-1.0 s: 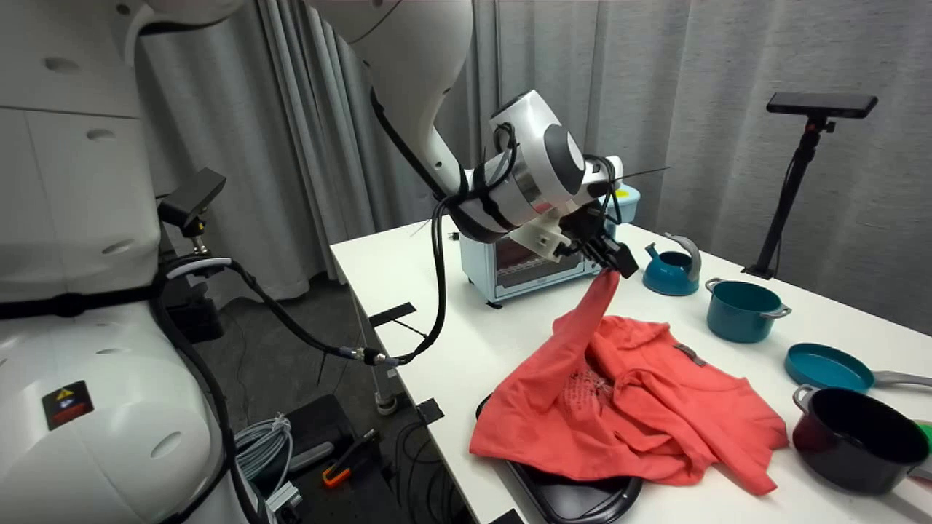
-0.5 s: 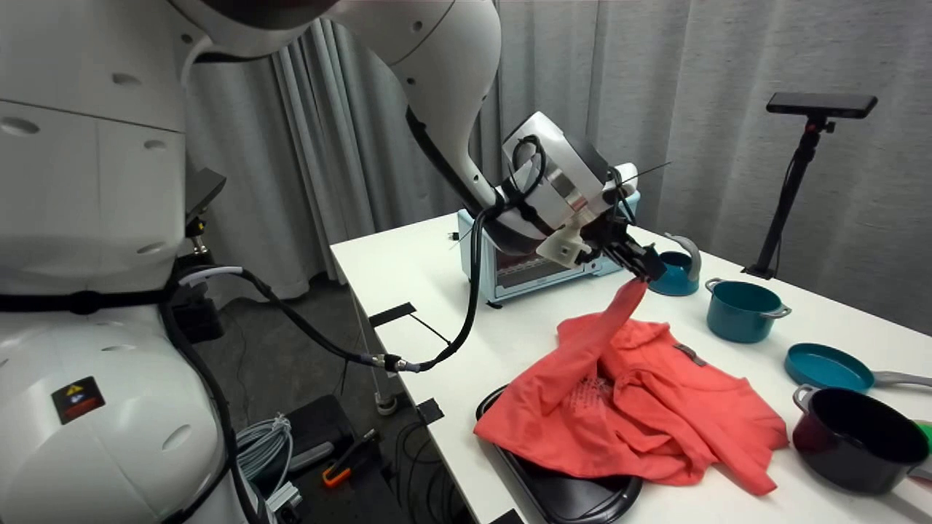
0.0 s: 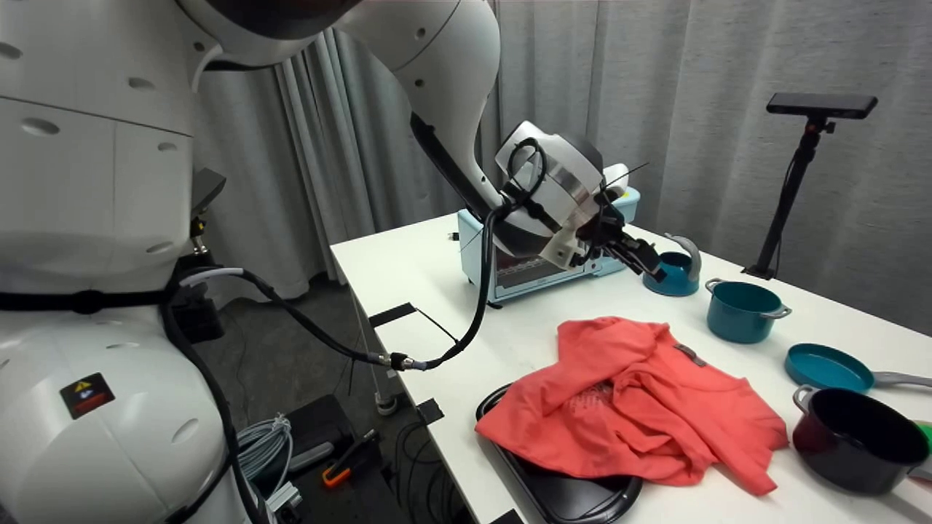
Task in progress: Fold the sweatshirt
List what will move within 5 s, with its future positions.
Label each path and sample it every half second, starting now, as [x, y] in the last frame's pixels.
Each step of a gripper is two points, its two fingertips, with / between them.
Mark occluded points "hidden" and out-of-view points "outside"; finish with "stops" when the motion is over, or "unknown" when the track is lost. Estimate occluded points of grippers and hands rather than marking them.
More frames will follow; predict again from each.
coral red sweatshirt: [631, 406] [631, 406] [631, 406] [631, 406] [631, 406] [631, 406] [632, 406] [636, 406] [641, 405] [651, 404] [662, 403]
gripper: [660, 277]/[641, 270] [604, 306]/[577, 292] [546, 336]/[519, 320] [533, 368]/[505, 349] [538, 392]/[511, 369] [533, 409]/[507, 385] [542, 402]/[531, 391] [543, 395]/[543, 394] [557, 374]/[556, 373] [609, 346]/[608, 345] [671, 337]/[670, 336]

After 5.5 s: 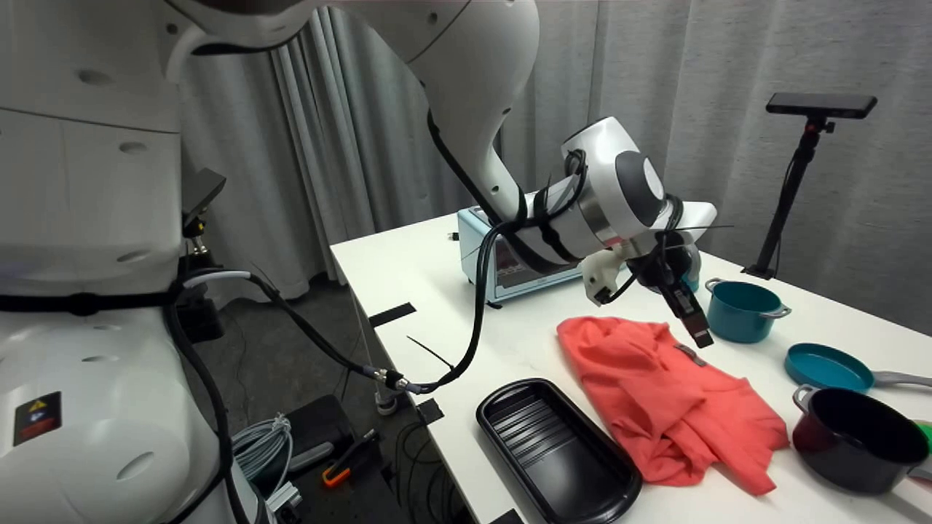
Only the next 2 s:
gripper: [705, 343]/[699, 335] [719, 340]/[706, 314] [698, 325]/[683, 295] [685, 285]/[660, 258] [678, 221]/[644, 201]

